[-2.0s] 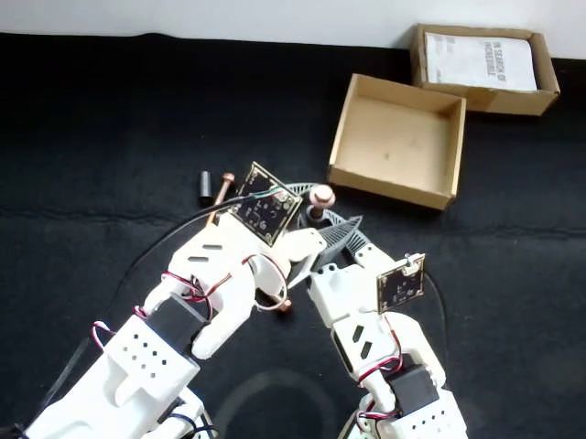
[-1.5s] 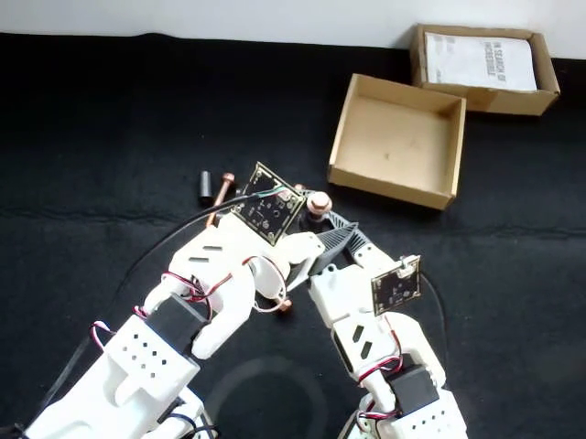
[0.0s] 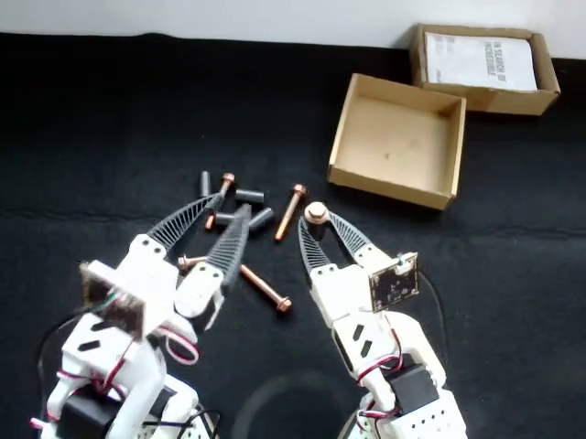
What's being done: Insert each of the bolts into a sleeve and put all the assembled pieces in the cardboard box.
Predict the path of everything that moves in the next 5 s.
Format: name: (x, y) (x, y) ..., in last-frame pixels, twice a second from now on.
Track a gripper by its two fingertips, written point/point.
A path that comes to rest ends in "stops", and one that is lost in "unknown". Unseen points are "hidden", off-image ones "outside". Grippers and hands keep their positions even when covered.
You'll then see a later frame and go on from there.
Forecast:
copper bolt: (316, 230) (359, 219) (390, 177) (417, 130) (401, 119) (389, 140) (379, 150) hidden hidden hidden (353, 149)
black sleeve: (316, 228) (359, 217) (390, 175) (417, 126) hidden hidden (380, 146) hidden hidden hidden (353, 145)
left gripper: (221, 194)/(248, 206) (172, 210)/(179, 211) (166, 228)/(171, 228) (168, 245)/(173, 245) (168, 245)/(173, 245) (168, 245)/(173, 245) (163, 245)/(168, 245) (139, 250)/(145, 250) (111, 266)/(116, 264) (83, 281)/(88, 279) (60, 294)/(66, 291)
right gripper: (302, 219)/(328, 214) (344, 207)/(372, 202) (375, 166)/(402, 164) (402, 121)/(429, 120) (390, 114)/(413, 114) (380, 136)/(404, 137) (365, 138)/(395, 137) (330, 140)/(358, 137) (300, 165)/(320, 153) (270, 190)/(282, 170) (245, 209)/(252, 183)

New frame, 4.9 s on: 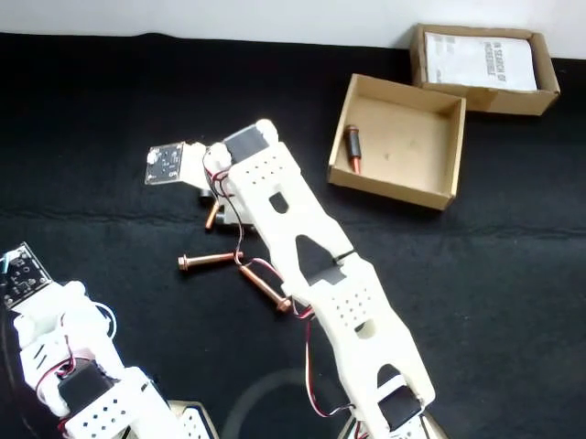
black sleeve: hidden hidden hidden hidden hidden hidden (473, 114) (493, 243) (457, 318) (458, 325) hidden
left gripper: (60, 294)/(66, 291) (60, 294)/(66, 291) (60, 294)/(66, 291) (61, 294)/(67, 291) (64, 292)/(69, 289) (69, 293)/(74, 290) (89, 297)/(94, 294) (112, 284)/(118, 283) (138, 243)/(149, 243) (160, 201)/(191, 207) (214, 203)/(247, 211)
right gripper: (245, 209)/(252, 183) (245, 209)/(251, 184) (248, 206)/(250, 187) (246, 189)/(249, 171) (267, 139)/(281, 124) (347, 72)/(373, 63) (453, 103)/(491, 103) (472, 228)/(513, 232) (439, 302)/(474, 307) (439, 308)/(475, 315) (463, 314)/(492, 321)

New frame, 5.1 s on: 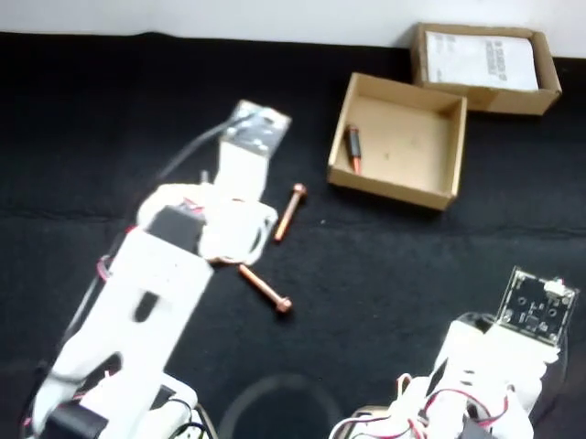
black sleeve: hidden hidden hidden (538, 285) (530, 285) (460, 263) (401, 229) (374, 217) (352, 211) stops
copper bolt: (290, 211) (290, 211) (290, 211) (290, 211) (293, 213) (288, 179) (289, 132) (276, 105) (260, 82) (219, 133) (210, 179)
left gripper: (225, 203)/(258, 211) (266, 197)/(294, 205) (275, 197)/(299, 204) (284, 197)/(303, 203) (292, 198)/(304, 203) (289, 162)/(300, 166) (285, 110)/(298, 113) (270, 83)/(287, 86) (252, 63)/(273, 67) (209, 114)/(235, 120) (199, 160)/(224, 167)
right gripper: (468, 316)/(495, 322) (513, 294)/(537, 307) (521, 282)/(544, 297) (529, 270)/(551, 287) (521, 269)/(544, 285) (451, 251)/(475, 257) (389, 218)/(415, 218) (360, 207)/(385, 204) (338, 201)/(362, 197) (333, 200)/(357, 196) (333, 200)/(357, 196)

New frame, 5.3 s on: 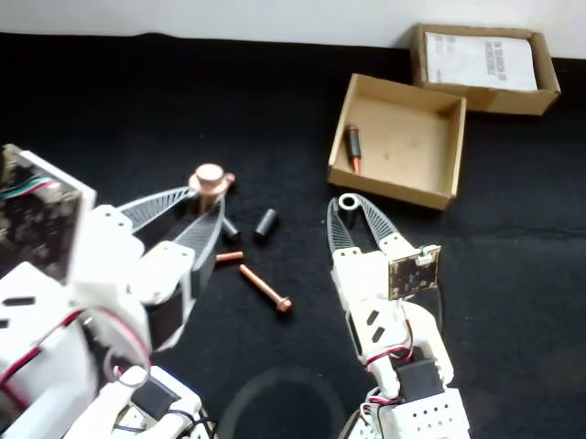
black sleeve: (348, 209) (348, 209) (348, 209) (348, 209) (348, 209) (348, 209) (348, 209) (348, 209) (348, 211) (349, 216) (359, 206)
copper bolt: (210, 209) (279, 148) (326, 156) (343, 157) (350, 165) (349, 169) (349, 183) (349, 196) (349, 207) (350, 214) (360, 207)
left gripper: (198, 190)/(223, 198) (273, 133)/(292, 137) (320, 141)/(340, 147) (337, 143)/(356, 149) (344, 152)/(361, 159) (342, 156)/(362, 163) (341, 169)/(365, 176) (340, 181)/(369, 189) (326, 182)/(353, 189) (291, 166)/(308, 170) (251, 158)/(259, 160)
right gripper: (333, 200)/(357, 196) (333, 200)/(357, 196) (333, 200)/(357, 196) (333, 200)/(357, 196) (333, 200)/(357, 196) (333, 200)/(357, 197) (333, 200)/(357, 197) (333, 200)/(357, 197) (334, 201)/(358, 198) (334, 204)/(360, 200) (344, 193)/(372, 189)

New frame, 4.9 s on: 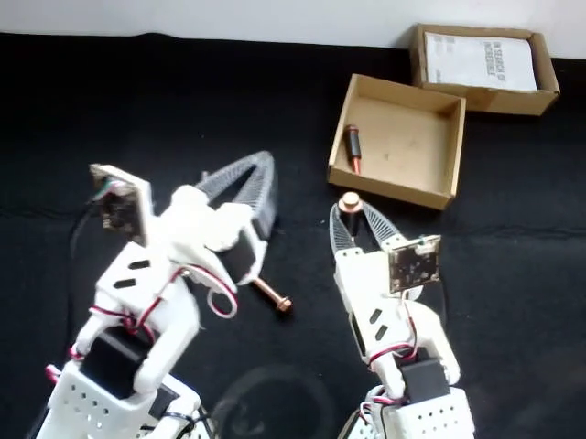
black sleeve: (350, 219) (398, 154) (422, 89) hidden hidden (375, 150) (370, 148) hidden hidden hidden (369, 147)
copper bolt: (351, 220) (398, 154) (421, 91) (417, 85) hidden (377, 133) (373, 131) hidden hidden hidden (372, 131)
left gripper: (263, 154)/(271, 155) (204, 176)/(210, 177) (158, 197)/(164, 198) (149, 221)/(154, 222) (152, 230)/(157, 231) (152, 230)/(157, 231) (152, 230)/(157, 231) (146, 231)/(152, 232) (136, 233)/(142, 234) (123, 237)/(129, 237) (115, 239)/(122, 239)
right gripper: (335, 207)/(362, 202) (382, 139)/(412, 136) (403, 74)/(437, 76) (403, 73)/(432, 75) (394, 114)/(417, 116) (373, 131)/(400, 131) (365, 119)/(398, 118) (345, 134)/(379, 129) (314, 170)/(346, 161) (278, 215)/(307, 203) (256, 239)/(284, 227)

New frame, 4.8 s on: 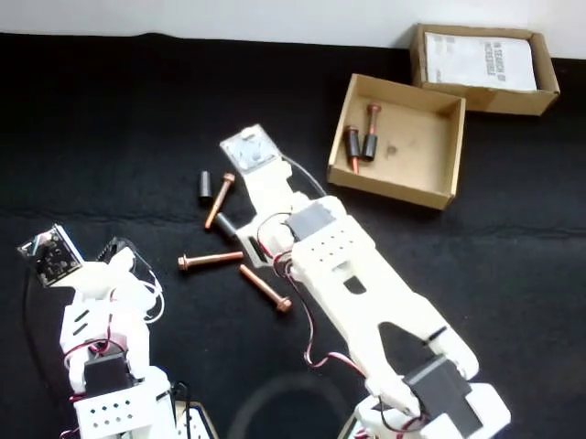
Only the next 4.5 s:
left gripper: (115, 239)/(122, 239) (115, 239)/(122, 239) (115, 239)/(122, 239) (115, 239)/(122, 239) (115, 239)/(122, 239) (115, 239)/(122, 239) (115, 239)/(122, 239) (117, 238)/(123, 238) (125, 253)/(132, 253) (136, 280)/(142, 280)
right gripper: (256, 241)/(284, 228) (256, 235)/(284, 227) (256, 229)/(284, 226) (256, 224)/(284, 225) (257, 227)/(284, 224) (258, 229)/(279, 224) (262, 230)/(280, 225) (269, 227)/(286, 222) (322, 195)/(342, 191) (425, 208)/(449, 210)

